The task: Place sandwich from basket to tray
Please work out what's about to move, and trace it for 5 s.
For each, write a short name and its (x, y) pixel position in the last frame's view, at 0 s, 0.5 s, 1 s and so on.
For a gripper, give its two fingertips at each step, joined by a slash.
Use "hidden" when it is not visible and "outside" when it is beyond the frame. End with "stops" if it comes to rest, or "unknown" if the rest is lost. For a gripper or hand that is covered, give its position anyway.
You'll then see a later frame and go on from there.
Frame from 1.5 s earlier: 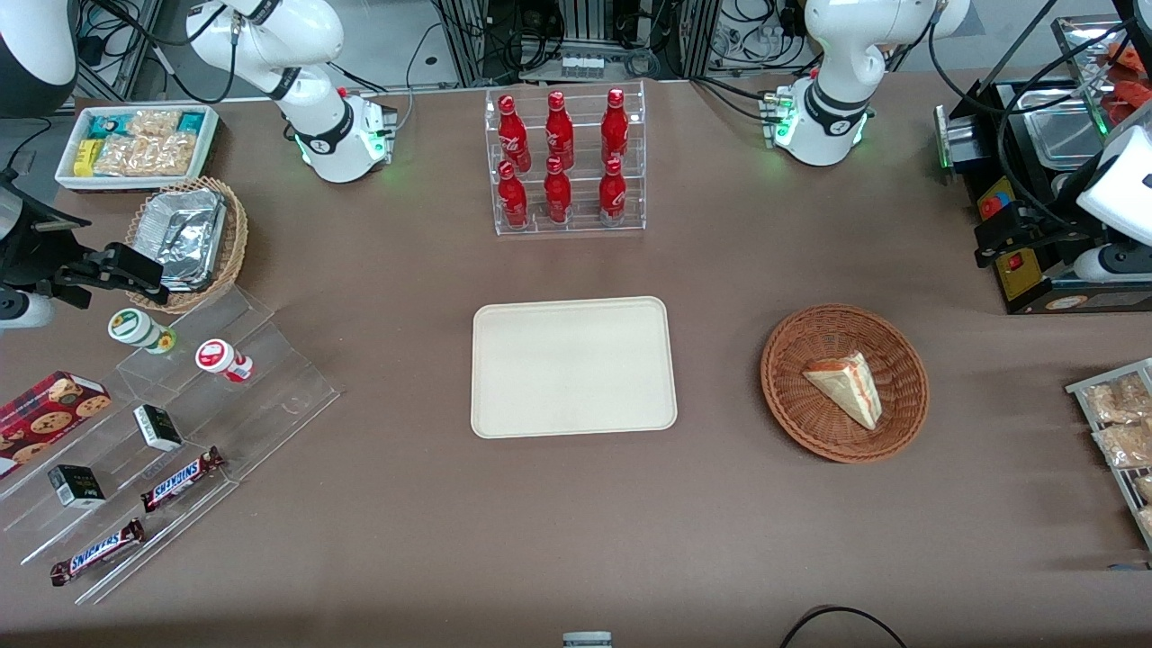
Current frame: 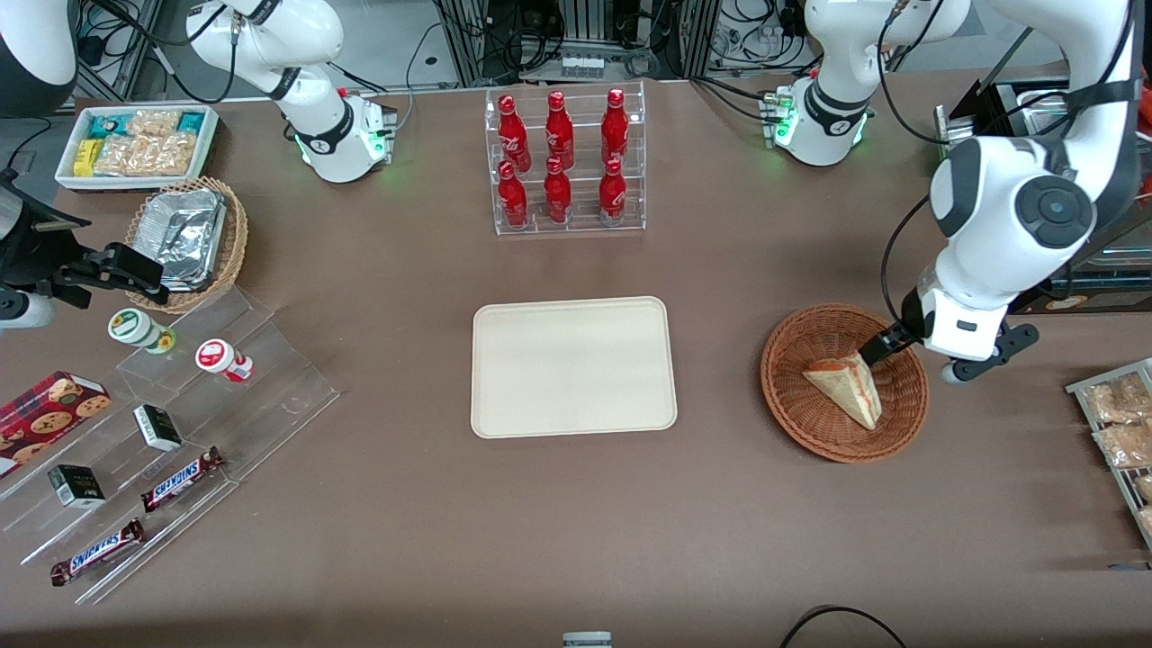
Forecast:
triangular sandwich: (848, 385) (848, 385) (848, 385) (849, 387) (859, 390) (810, 379) (699, 372) (624, 368) (583, 365) stops
gripper: (869, 361)/(914, 335) (853, 376)/(890, 344) (839, 381)/(875, 351) (837, 382)/(860, 363) (855, 379)/(864, 371) (816, 357)/(824, 353) (684, 341)/(692, 339) (602, 349)/(610, 349) (577, 344)/(585, 343) (564, 343)/(586, 343) (555, 344)/(607, 342)

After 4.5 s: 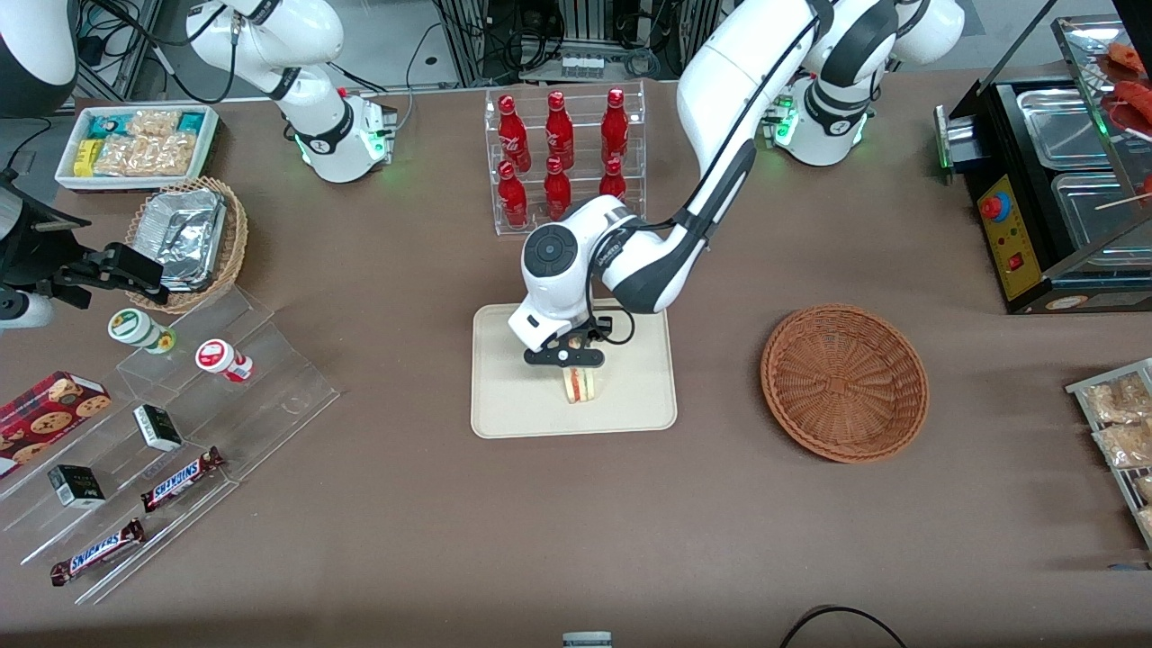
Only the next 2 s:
gripper: (564, 343)/(587, 343) (556, 345)/(608, 342) (674, 352)/(736, 340) (824, 314)/(894, 308) (912, 291)/(985, 290)

